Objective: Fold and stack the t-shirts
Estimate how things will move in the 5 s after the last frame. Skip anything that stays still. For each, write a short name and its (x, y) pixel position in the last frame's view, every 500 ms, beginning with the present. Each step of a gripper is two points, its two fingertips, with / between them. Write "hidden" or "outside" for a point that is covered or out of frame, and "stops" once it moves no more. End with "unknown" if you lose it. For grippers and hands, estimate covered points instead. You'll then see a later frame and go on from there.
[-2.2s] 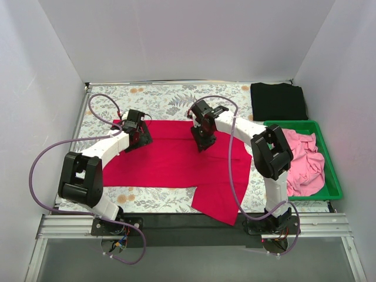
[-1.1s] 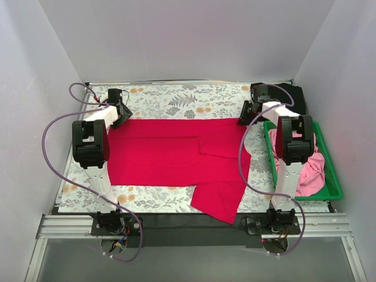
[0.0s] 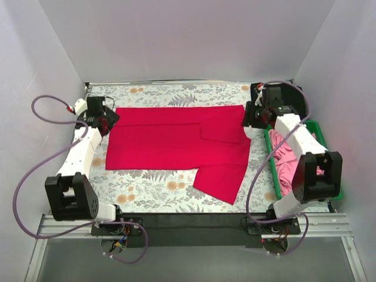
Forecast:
red t-shirt: (182, 145) (182, 145) (182, 145) (182, 145) (183, 146) (183, 146) (183, 147) (184, 145) (184, 140) (184, 135) (184, 133)
robot's left gripper: (107, 136)/(108, 118) (111, 171)/(110, 158) (110, 166)/(109, 162) (110, 164)/(110, 164) (111, 165)/(111, 165) (111, 165)/(111, 165) (110, 166)/(110, 166) (106, 161)/(106, 161) (106, 149)/(106, 148) (109, 141)/(109, 141) (111, 138)/(111, 138)
robot's right gripper: (243, 125)/(252, 126) (246, 159)/(253, 160) (246, 164)/(252, 164) (244, 171)/(249, 172) (246, 166)/(249, 167) (244, 163)/(248, 164) (246, 165)/(247, 165) (251, 161)/(251, 161) (249, 138)/(249, 138) (246, 132)/(246, 132) (248, 134)/(248, 134)

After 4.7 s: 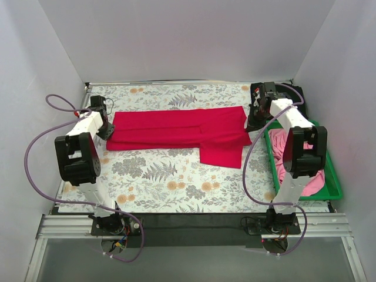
robot's left gripper: (109, 137)/(109, 137) (113, 137)/(113, 137) (120, 136)/(125, 121) (157, 153)/(167, 140) (187, 160)/(197, 150) (200, 161)/(206, 156) (206, 158)/(206, 158) (204, 131)/(204, 131) (202, 126)/(202, 126) (198, 120)/(198, 120) (197, 120)/(197, 120)
robot's right gripper: (247, 131)/(247, 131) (247, 136)/(247, 136) (244, 137)/(250, 137) (234, 166)/(240, 166) (236, 166)/(241, 167) (237, 167)/(240, 168) (237, 159)/(237, 159) (231, 118)/(231, 118) (227, 107)/(227, 107) stops

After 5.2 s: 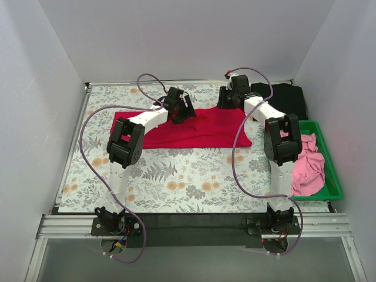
robot's left gripper: (188, 121)/(194, 111) (137, 130)/(140, 114) (125, 141)/(126, 127) (126, 139)/(127, 126) (128, 129)/(128, 121) (128, 126)/(129, 117) (148, 135)/(149, 128) (148, 139)/(149, 134) (149, 135)/(149, 135) (150, 128)/(150, 128) (150, 125)/(150, 125)
robot's right gripper: (218, 105)/(223, 105) (205, 122)/(212, 120) (198, 132)/(205, 128) (198, 132)/(205, 128) (198, 128)/(204, 124) (194, 131)/(198, 126) (198, 139)/(203, 134) (202, 141)/(207, 136) (203, 141)/(209, 136) (204, 141)/(209, 136) (206, 137)/(212, 133)

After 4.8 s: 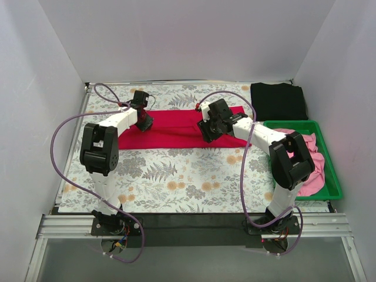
robot's left gripper: (149, 126)/(149, 126) (149, 127)/(150, 120) (119, 130)/(120, 120) (117, 145)/(117, 138) (109, 149)/(109, 140) (112, 134)/(114, 126) (115, 135)/(117, 130) (115, 134)/(115, 133) (112, 131)/(112, 131) (110, 137)/(112, 127) (132, 143)/(137, 132)
robot's right gripper: (204, 139)/(210, 135) (216, 129)/(222, 127) (228, 125)/(234, 124) (238, 143)/(244, 144) (245, 144)/(250, 146) (244, 146)/(250, 147) (244, 146)/(250, 147) (244, 146)/(250, 147) (244, 146)/(250, 147) (240, 134)/(246, 134) (231, 114)/(235, 114)

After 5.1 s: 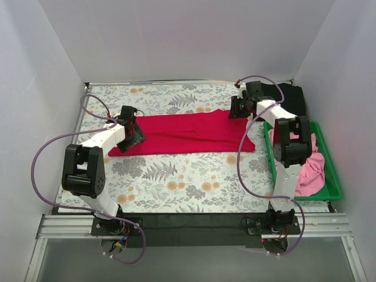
robot's left gripper: (133, 150)/(138, 139) (134, 158)/(139, 147) (134, 159)/(139, 148) (134, 159)/(139, 149) (134, 160)/(140, 149) (134, 161)/(140, 150) (134, 162)/(140, 150) (134, 162)/(140, 150) (134, 162)/(140, 150) (134, 162)/(141, 150) (132, 167)/(139, 154)
robot's right gripper: (230, 116)/(234, 116) (228, 119)/(231, 119) (233, 117)/(233, 117) (235, 115)/(235, 115) (225, 110)/(229, 110) (193, 120)/(197, 119) (197, 121)/(198, 121) (196, 118)/(196, 118) (195, 115)/(197, 114) (217, 105)/(221, 104) (220, 105)/(224, 104)

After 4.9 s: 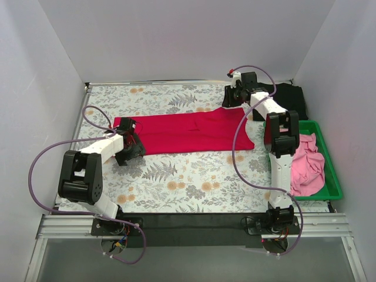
robot's left gripper: (133, 165)/(139, 153) (133, 166)/(140, 153) (136, 162)/(142, 149) (136, 161)/(142, 148) (136, 161)/(142, 148) (136, 161)/(142, 148) (137, 161)/(142, 148) (138, 157)/(144, 143) (139, 155)/(144, 141) (139, 154)/(144, 140) (141, 151)/(146, 137)
robot's right gripper: (222, 104)/(226, 104) (220, 108)/(224, 108) (222, 108)/(225, 107) (221, 108)/(223, 108) (223, 106)/(223, 106) (225, 104)/(225, 104) (225, 107)/(225, 107) (223, 115)/(223, 115) (226, 123)/(226, 123) (227, 133)/(229, 132) (224, 120)/(228, 120)

